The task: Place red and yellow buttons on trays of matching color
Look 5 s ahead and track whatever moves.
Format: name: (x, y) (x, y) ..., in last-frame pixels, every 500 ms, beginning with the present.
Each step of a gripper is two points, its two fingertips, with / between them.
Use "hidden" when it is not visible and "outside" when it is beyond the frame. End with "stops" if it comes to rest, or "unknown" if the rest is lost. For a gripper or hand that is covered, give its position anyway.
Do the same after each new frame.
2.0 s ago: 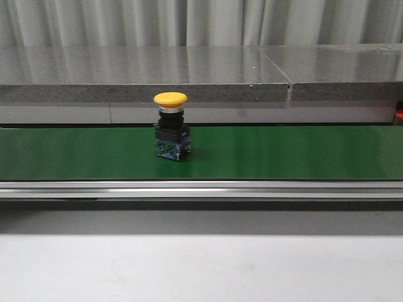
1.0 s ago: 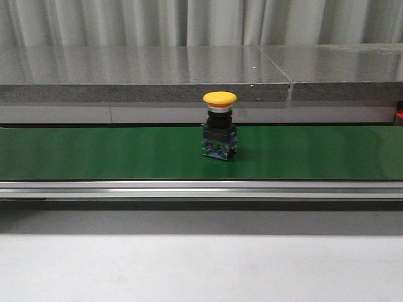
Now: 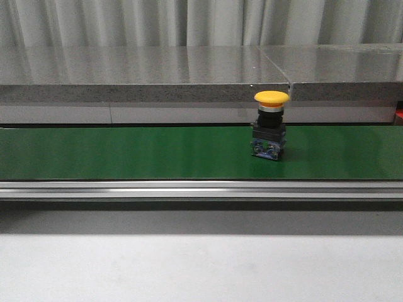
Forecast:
yellow push button: (269, 126) (298, 126) (322, 126) (347, 126) (371, 125) (390, 125) (402, 119) hidden hidden hidden hidden
robot's right gripper: outside outside outside outside (402, 77)/outside (381, 104)/outside (396, 90)/outside outside outside outside outside

